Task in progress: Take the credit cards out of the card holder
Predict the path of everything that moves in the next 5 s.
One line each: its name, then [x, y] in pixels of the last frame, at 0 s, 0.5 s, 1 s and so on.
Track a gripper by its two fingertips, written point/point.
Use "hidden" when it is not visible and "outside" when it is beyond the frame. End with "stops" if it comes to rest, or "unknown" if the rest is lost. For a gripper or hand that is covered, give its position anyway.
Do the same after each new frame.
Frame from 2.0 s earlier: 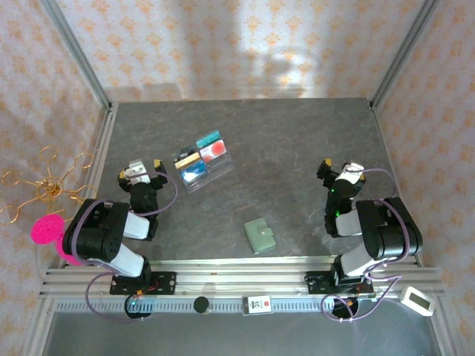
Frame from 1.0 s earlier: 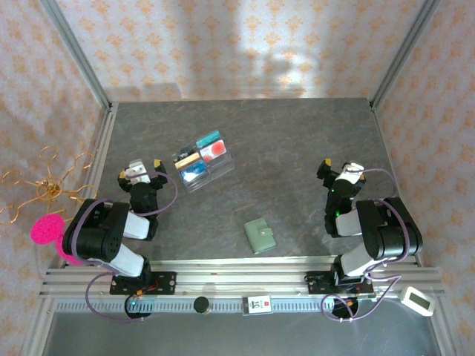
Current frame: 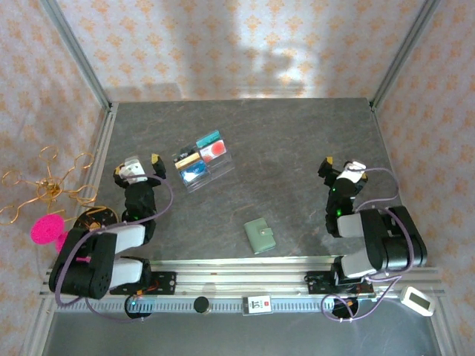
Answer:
clear acrylic card stand: [203, 162] [203, 162] [203, 162] [203, 162] [203, 162] [204, 162] [204, 162] [208, 164] [214, 168] [219, 171] [232, 179]
robot's left gripper: [125, 164]/[152, 156] [129, 163]/[156, 154] [134, 161]/[152, 148] [154, 159]/[167, 151] [164, 161]/[174, 156] [170, 164]/[179, 159] [172, 164]/[181, 161] [173, 165]/[182, 161] [174, 166]/[184, 163] [176, 167]/[185, 165] [188, 182]/[194, 179]
robot's right gripper: [332, 159]/[357, 170] [330, 138]/[347, 154] [255, 156]/[268, 157] [229, 152]/[237, 152] [224, 154]/[232, 155] [227, 156]/[235, 156] [230, 162]/[239, 162] [230, 160]/[235, 160] [233, 162]/[235, 162] [245, 172]/[246, 172] [263, 188]/[264, 189]

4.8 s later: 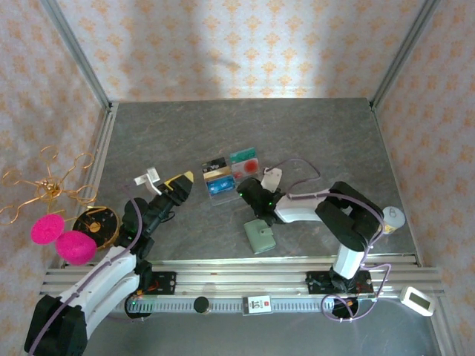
green card holder: [260, 235] [260, 235] [260, 235] [260, 235] [260, 235] [260, 235] [260, 235] [260, 235] [250, 225] [240, 212] [233, 205]
robot's left gripper: [183, 175]/[191, 173] [193, 188]/[199, 187] [205, 210]/[206, 210] [210, 218]/[210, 218] [215, 206]/[215, 206] [218, 195]/[223, 195] [219, 201]/[230, 202] [216, 199]/[226, 201] [217, 207]/[227, 209] [224, 208]/[230, 213] [226, 207]/[229, 212]
robot's right gripper: [264, 183]/[265, 184] [259, 190]/[267, 193] [264, 195]/[268, 195] [266, 193]/[267, 193] [268, 200]/[270, 200] [261, 211]/[270, 211] [264, 226]/[275, 227] [265, 237]/[274, 237] [258, 233]/[258, 233] [251, 211]/[251, 211] [243, 208]/[243, 208]

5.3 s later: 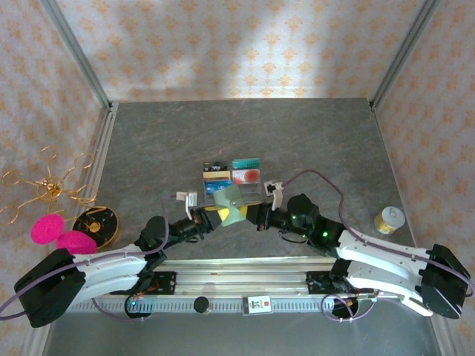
green card holder: [230, 205] [230, 205] [229, 206] [229, 206] [233, 214] [237, 221] [234, 227] [228, 223] [242, 225] stops
robot's left gripper: [228, 210]/[228, 210] [228, 208]/[228, 208] [226, 209]/[226, 209] [226, 210]/[226, 210] [228, 212]/[228, 212] [231, 221]/[236, 222] [215, 212]/[224, 212] [212, 210]/[221, 210] [220, 217]/[225, 217] [222, 218]/[229, 218] [205, 208]/[215, 207]
robot's right gripper: [242, 208]/[242, 208] [241, 197]/[252, 197] [229, 204]/[243, 202] [234, 203]/[236, 202] [254, 203]/[254, 203] [257, 214]/[257, 214] [243, 217]/[243, 217] [243, 218]/[243, 218] [279, 224]/[279, 224] [270, 211]/[281, 212] [234, 217]/[253, 213]

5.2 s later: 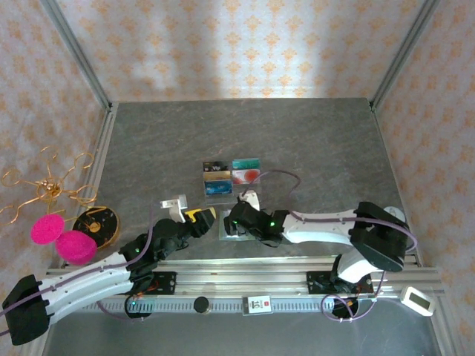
robot's left gripper: [201, 210]/[213, 209] [201, 211]/[212, 210] [206, 215]/[214, 215] [224, 220]/[224, 220] [233, 226]/[233, 226] [238, 225]/[238, 225] [238, 226]/[238, 226] [238, 227]/[238, 227] [234, 225]/[236, 225] [233, 231]/[233, 231] [233, 231]/[233, 231]
robot's right gripper: [230, 221]/[252, 216] [226, 225]/[246, 219] [234, 224]/[242, 222] [243, 225]/[243, 225] [239, 223]/[242, 223] [257, 224]/[264, 225] [267, 217]/[272, 218] [258, 226]/[258, 226] [253, 215]/[254, 215] [242, 224]/[244, 224] [243, 226]/[247, 226]

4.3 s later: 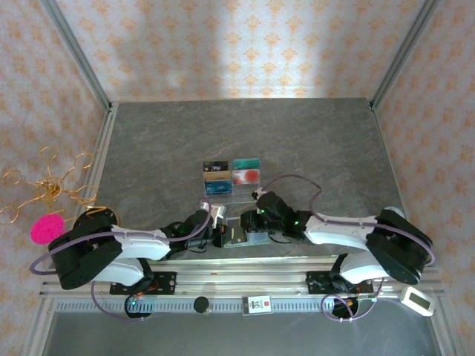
black credit card: [237, 231] [239, 231] [241, 231] [243, 231] [245, 230] [247, 229] [252, 227] [247, 217] [235, 203] [230, 197] [235, 186]
robot's left gripper: [233, 231]/[233, 231] [233, 231]/[233, 231] [234, 231]/[234, 231] [234, 231]/[234, 231] [234, 230]/[234, 230] [238, 228]/[238, 228] [233, 223]/[239, 224] [227, 208]/[232, 211] [225, 203]/[229, 208] [228, 206]/[228, 206] [234, 178]/[234, 178]
robot's right gripper: [241, 220]/[243, 220] [243, 225]/[246, 225] [245, 227]/[246, 227] [252, 227]/[252, 227] [252, 228]/[252, 228] [253, 226]/[253, 226] [258, 222]/[258, 222] [255, 210]/[255, 210] [245, 197]/[245, 197] [239, 197]/[239, 197] [263, 183]/[267, 183]

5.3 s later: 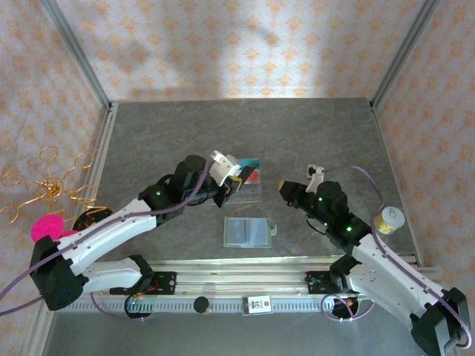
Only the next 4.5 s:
black credit card: [242, 179] [242, 185] [241, 190] [239, 188] [238, 187] [243, 185] stops
robot's left gripper: [240, 180]/[240, 180] [250, 185]/[250, 185] [251, 184]/[251, 184] [247, 184]/[247, 184] [245, 184]/[245, 184] [245, 184]/[245, 185] [246, 173]/[247, 177] [244, 165]/[248, 169] [214, 194]/[220, 195] [210, 201]/[216, 202]
robot's right gripper: [281, 183]/[284, 184] [290, 186]/[293, 187] [290, 188]/[292, 189] [289, 189]/[292, 190] [289, 188]/[292, 189] [288, 187]/[291, 189] [284, 188]/[290, 190] [248, 218]/[256, 216] [230, 227]/[239, 222] [236, 225]/[236, 225]

